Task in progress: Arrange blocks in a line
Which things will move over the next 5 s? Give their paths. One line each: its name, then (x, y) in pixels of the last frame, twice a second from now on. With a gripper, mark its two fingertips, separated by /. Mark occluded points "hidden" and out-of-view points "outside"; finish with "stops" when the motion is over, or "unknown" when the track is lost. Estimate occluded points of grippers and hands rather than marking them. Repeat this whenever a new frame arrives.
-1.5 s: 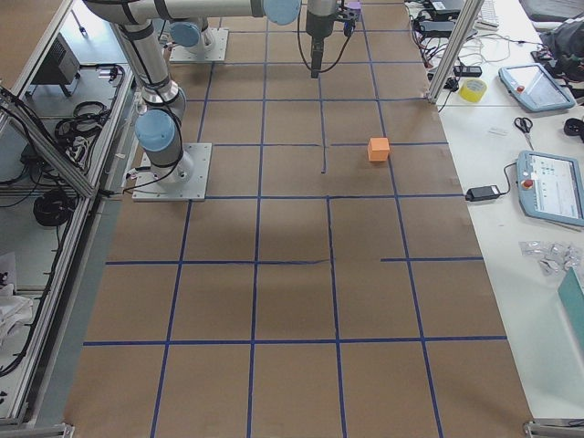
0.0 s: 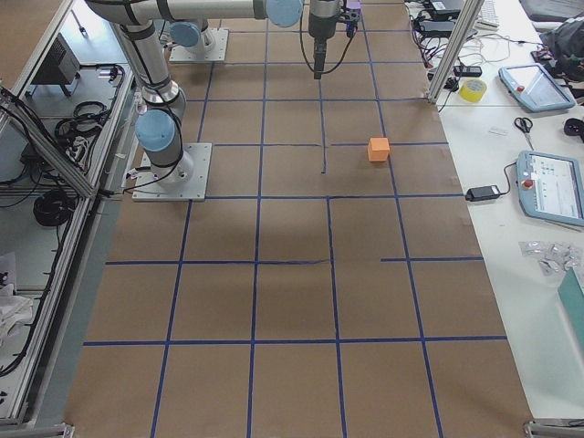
robot's right gripper: (318, 61)/(317, 79) (323, 63)/(322, 81) (325, 67)/(323, 85) (326, 70)/(326, 88) (345, 83)/(349, 101) (366, 104)/(370, 123) (375, 119)/(378, 138) (378, 130)/(382, 149) (380, 135)/(382, 154) (382, 139)/(384, 157) (384, 144)/(385, 155)

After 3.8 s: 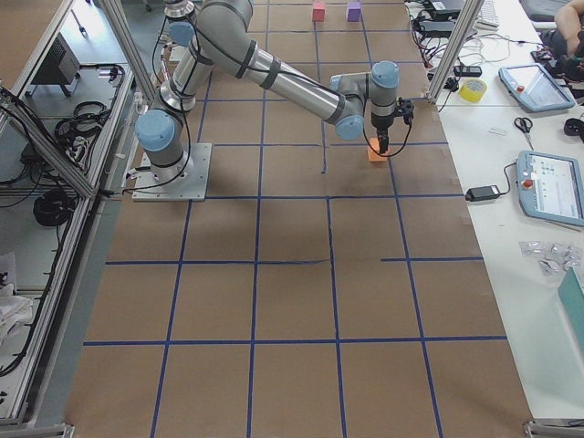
orange cube: (379, 150) (379, 150) (378, 148) (376, 127) (372, 107) (361, 97) (350, 86) (345, 84) stops
robot's right gripper: (380, 134)/(382, 153) (381, 138)/(383, 156) (383, 144)/(385, 156) (384, 135)/(386, 147) (378, 100)/(378, 111) (361, 81)/(360, 90) (352, 79)/(352, 88) (350, 80)/(349, 89) (349, 73)/(349, 88) (356, 61)/(355, 77) (361, 60)/(362, 78)

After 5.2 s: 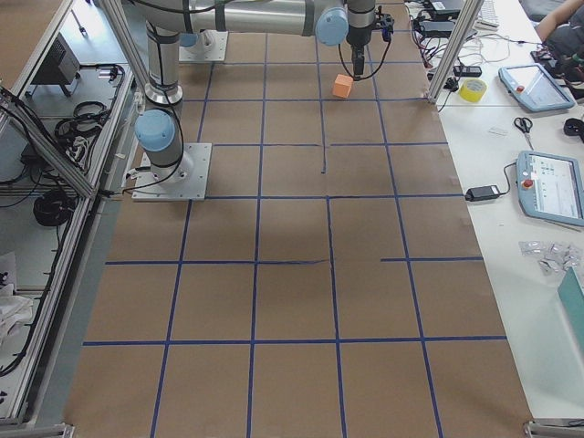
orange cube: (342, 87) (342, 87) (342, 87) (342, 87) (345, 81) (347, 76) (349, 72) hidden hidden hidden hidden
robot's left gripper: outside (334, 21)/(334, 33) (345, 47)/(343, 59) (348, 59)/(347, 71) (347, 72)/(345, 84) (344, 82)/(343, 94) (354, 65)/(353, 72) (357, 28)/(358, 34) (350, 3)/(352, 9) outside/(346, 1) outside/(344, 2)
robot's right gripper: (355, 62)/(357, 80) (340, 63)/(342, 80) (333, 62)/(335, 79) (325, 64)/(327, 81) stops

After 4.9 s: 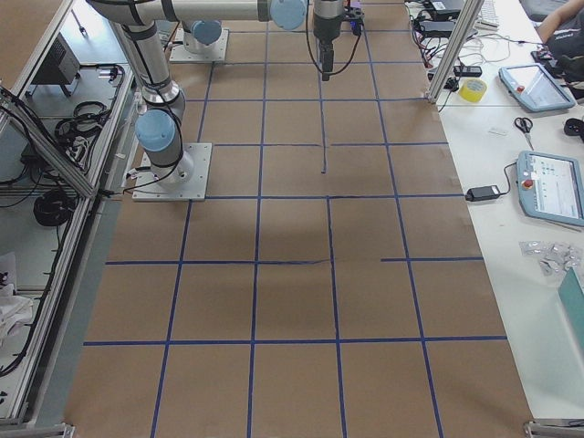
robot's left gripper: outside/(344, 2) outside/(341, 3) (337, 2)/(338, 7) (336, 7)/(337, 12) (336, 11)/(337, 16) (335, 12)/(336, 18) (335, 7)/(336, 12) (332, 3)/(333, 8) (331, 8)/(332, 13) stops

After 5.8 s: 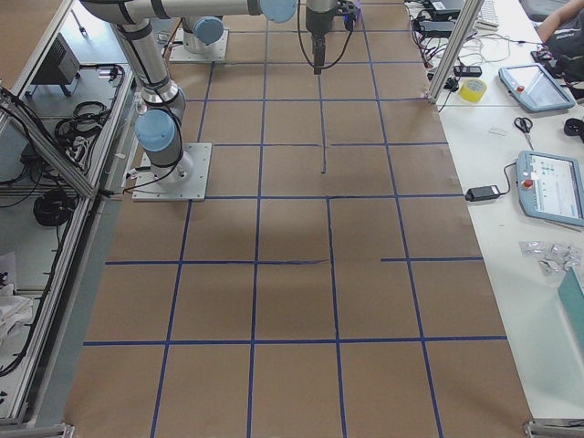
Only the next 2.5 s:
robot's left gripper: (329, 6)/(331, 15) outside outside outside outside outside

